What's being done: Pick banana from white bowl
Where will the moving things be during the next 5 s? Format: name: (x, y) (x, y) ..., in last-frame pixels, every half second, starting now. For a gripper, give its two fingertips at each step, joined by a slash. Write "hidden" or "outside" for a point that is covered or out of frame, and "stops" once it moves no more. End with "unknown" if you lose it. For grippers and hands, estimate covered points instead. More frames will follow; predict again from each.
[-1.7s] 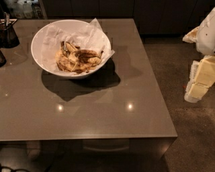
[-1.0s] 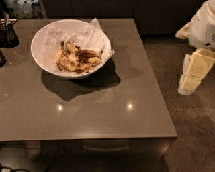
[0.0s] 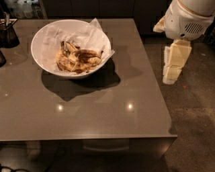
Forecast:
robot gripper: (168, 82)/(154, 30) (158, 70)/(144, 22) (150, 62)/(136, 16) (144, 57)/(129, 12) (134, 52)/(120, 8) (129, 48)/(114, 5) (125, 47)/(110, 4) (122, 46)/(105, 4) (120, 44)/(100, 3) (117, 43)/(95, 3) (112, 44)/(89, 6)

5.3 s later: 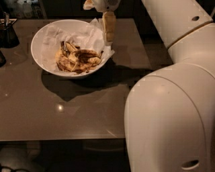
brown-spotted banana: (82, 56) (82, 56) (82, 56) (82, 56) (82, 56) (82, 56) (82, 56) (82, 56) (82, 55) (82, 53) (82, 51)
robot gripper: (108, 45)/(85, 8) (101, 46)/(82, 19) (96, 49)/(83, 30) (93, 52)/(84, 38) (92, 55)/(83, 40) (90, 57)/(82, 43) (89, 58)/(81, 45) (87, 59)/(81, 49) (86, 57)/(82, 50) (87, 55)/(83, 48) (87, 53)/(83, 46)

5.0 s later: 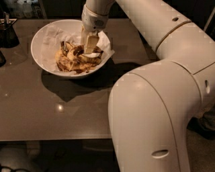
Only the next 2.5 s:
brown-spotted banana: (82, 51) (79, 51) (70, 52) (69, 51) (64, 54) (58, 56)
robot gripper: (87, 53)/(83, 46) (84, 53)/(81, 46) (77, 54)/(73, 46) (77, 53)/(73, 46) (72, 55)/(69, 47) (68, 57)/(64, 49)

